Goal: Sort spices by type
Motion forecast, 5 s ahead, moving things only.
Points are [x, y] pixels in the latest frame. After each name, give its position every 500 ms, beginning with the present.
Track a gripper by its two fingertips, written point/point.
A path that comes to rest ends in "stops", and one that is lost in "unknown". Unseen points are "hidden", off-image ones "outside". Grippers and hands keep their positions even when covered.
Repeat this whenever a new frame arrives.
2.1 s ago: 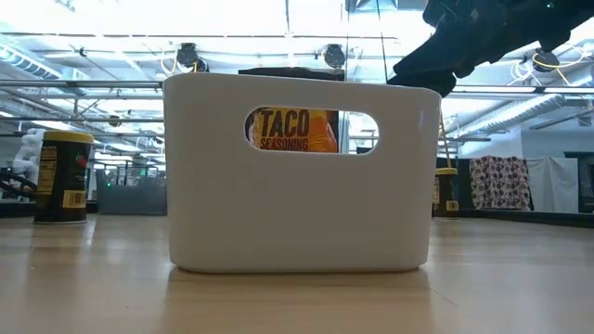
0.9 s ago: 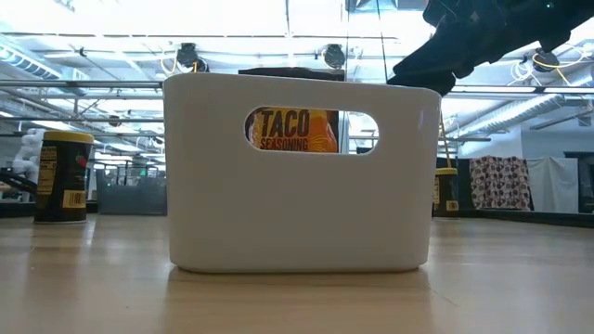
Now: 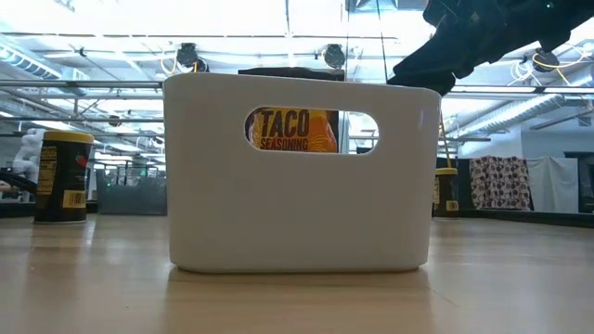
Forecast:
orange and brown taco seasoning packet: hidden hidden hidden hidden hidden hidden [175, 7] hidden [313, 2] [296, 32] [280, 82]
robot's left gripper: outside outside outside outside outside outside outside outside outside outside [263, 19]/[263, 19]
robot's right gripper: [394, 70]/[390, 82] [394, 69]/[390, 81] [394, 69]/[390, 82] [394, 69]/[390, 82] [393, 67]/[388, 79] [393, 67]/[388, 79] [397, 75]/[391, 86] [413, 77]/[405, 90] [423, 65]/[411, 81] stops

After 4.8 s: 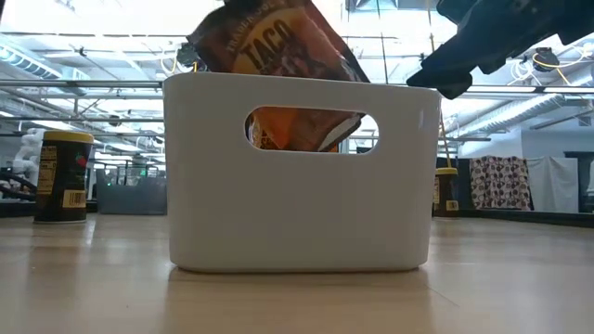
orange and brown taco seasoning packet: [279, 72] [282, 96] [282, 97] [278, 91] stops
robot's left gripper: [254, 9]/[254, 9] [264, 28]/[264, 28] [252, 57]/[252, 57] [256, 61]/[248, 52] outside outside outside outside [184, 36]/[182, 34] [170, 41]/[169, 39] [166, 42]/[166, 40]
robot's right gripper: [423, 65]/[411, 81] [423, 65]/[411, 81] [423, 66]/[411, 81] [423, 65]/[411, 81] [423, 65]/[411, 81] [422, 68]/[410, 83] [402, 68]/[392, 82] [378, 45]/[372, 57] [367, 71]/[366, 79] [375, 64]/[376, 74] [396, 79]/[398, 88]

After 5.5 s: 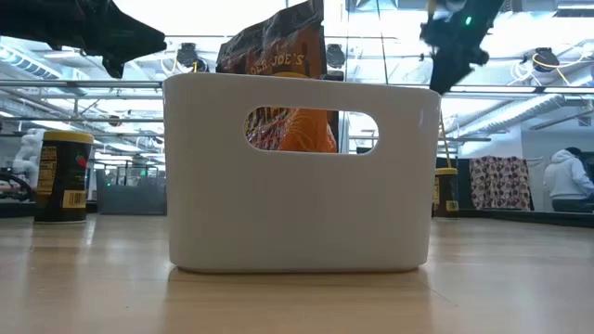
robot's left gripper: [167, 45]/[165, 37] [165, 66]/[161, 49] [165, 65]/[161, 48] [165, 66]/[161, 50] [165, 66]/[161, 50] [165, 66]/[161, 49] [165, 66]/[161, 49] [165, 66]/[161, 49] [169, 50]/[161, 29] [184, 58]/[177, 38] [185, 61]/[178, 39]
robot's right gripper: [430, 96]/[438, 97] [436, 144]/[451, 142] [440, 165]/[455, 162] [441, 171]/[457, 169] [437, 180]/[453, 177] [439, 187]/[454, 184] [441, 187]/[452, 185] [441, 184]/[451, 184] [423, 161]/[429, 166] [392, 122]/[392, 131] [372, 93]/[368, 105]

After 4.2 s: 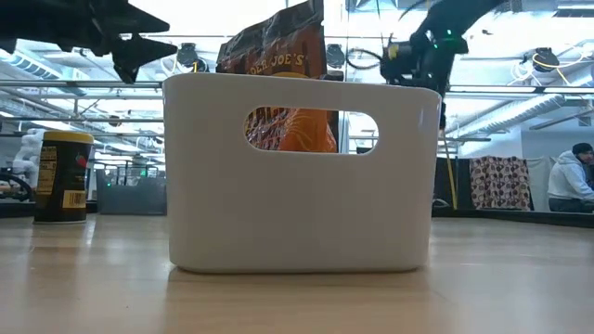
black spice can with yellow lid: hidden hidden [371, 137] [367, 160] [358, 165] [355, 179] hidden [355, 185] stops
robot's left gripper: [177, 49]/[169, 28] [185, 60]/[178, 39] [184, 61]/[178, 39] [184, 63]/[178, 41] [184, 64]/[178, 42] [184, 65]/[178, 43] [183, 66]/[177, 45] [197, 72]/[191, 52] [248, 64]/[249, 46] [328, 73]/[339, 63] [366, 122]/[379, 124]
robot's right gripper: [411, 149]/[415, 155] [383, 106]/[381, 117] [369, 102]/[366, 112] [362, 150]/[360, 154] [356, 149]/[355, 153] [353, 168]/[353, 170] [350, 166]/[349, 168] [361, 147]/[358, 151] [391, 104]/[386, 113] [422, 102]/[421, 110] [423, 108]/[423, 116]

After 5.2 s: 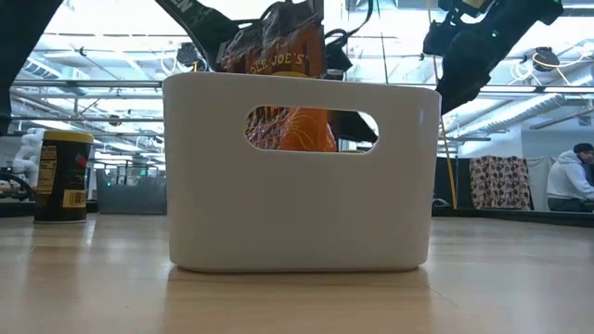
black spice can with yellow lid: [355, 185] hidden hidden hidden hidden hidden [340, 135] hidden hidden hidden hidden
robot's left gripper: [364, 136]/[378, 137] [359, 151]/[373, 149] [359, 161]/[372, 161] [354, 168]/[367, 168] [358, 162]/[372, 161] [359, 162]/[370, 161] [332, 88]/[339, 82] [233, 79]/[245, 77] [177, 119]/[195, 119] [175, 139]/[193, 140] [177, 161]/[195, 165]

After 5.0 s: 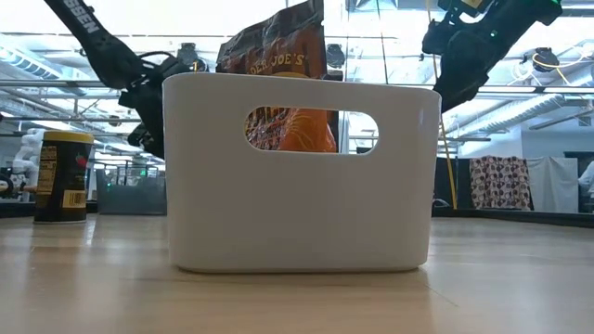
black spice can with yellow lid: [64, 177] [64, 177] [64, 177] [64, 177] [64, 177] [64, 177] [64, 177] [64, 177] [64, 177] [64, 177] [82, 158]
robot's left gripper: [177, 161]/[195, 165] [176, 165]/[195, 168] [174, 160]/[199, 166] [167, 138]/[190, 139] [188, 99]/[192, 69] [145, 82]/[129, 32] [107, 122]/[80, 107] [97, 140]/[63, 133] [92, 155]/[56, 154] [85, 160]/[47, 160] [83, 159]/[56, 160]

